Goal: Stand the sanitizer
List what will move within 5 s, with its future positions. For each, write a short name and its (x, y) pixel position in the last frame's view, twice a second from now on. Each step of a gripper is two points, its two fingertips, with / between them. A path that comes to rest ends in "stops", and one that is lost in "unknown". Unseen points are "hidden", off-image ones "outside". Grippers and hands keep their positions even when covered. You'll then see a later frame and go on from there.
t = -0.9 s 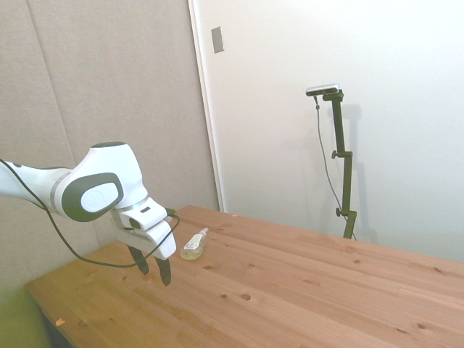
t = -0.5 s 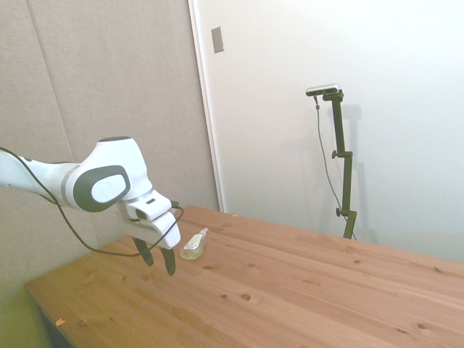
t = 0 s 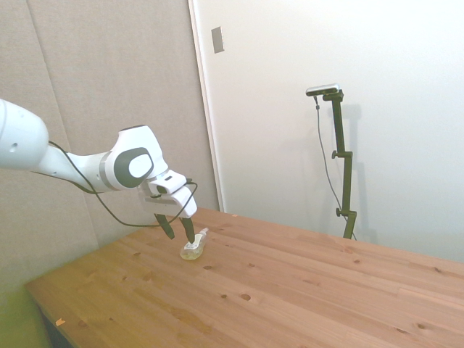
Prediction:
clear sanitizer pump bottle: (194, 245) (194, 245) (194, 245) (194, 245) (194, 245) (196, 245) (202, 246) (217, 238) (223, 230) (237, 231) (249, 230)
gripper: (191, 240)/(174, 236) (203, 225)/(187, 223) (209, 226)/(193, 225) (215, 231)/(199, 230) (217, 234)/(201, 233) (217, 237)/(204, 234) (219, 238)/(214, 237) (234, 225)/(231, 224) (238, 214)/(236, 213) (251, 213)/(249, 212) (257, 210)/(255, 209)

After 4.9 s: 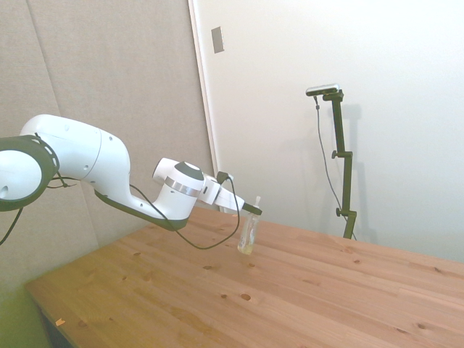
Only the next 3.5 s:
clear sanitizer pump bottle: (249, 231) (254, 227) stops
gripper: (257, 211)/(255, 210) (259, 206)/(257, 205) (262, 208)/(261, 207) (261, 208)/(260, 206) (257, 210)/(253, 207) (255, 214)/(249, 208) (229, 225)/(220, 217) (194, 246)/(183, 239)

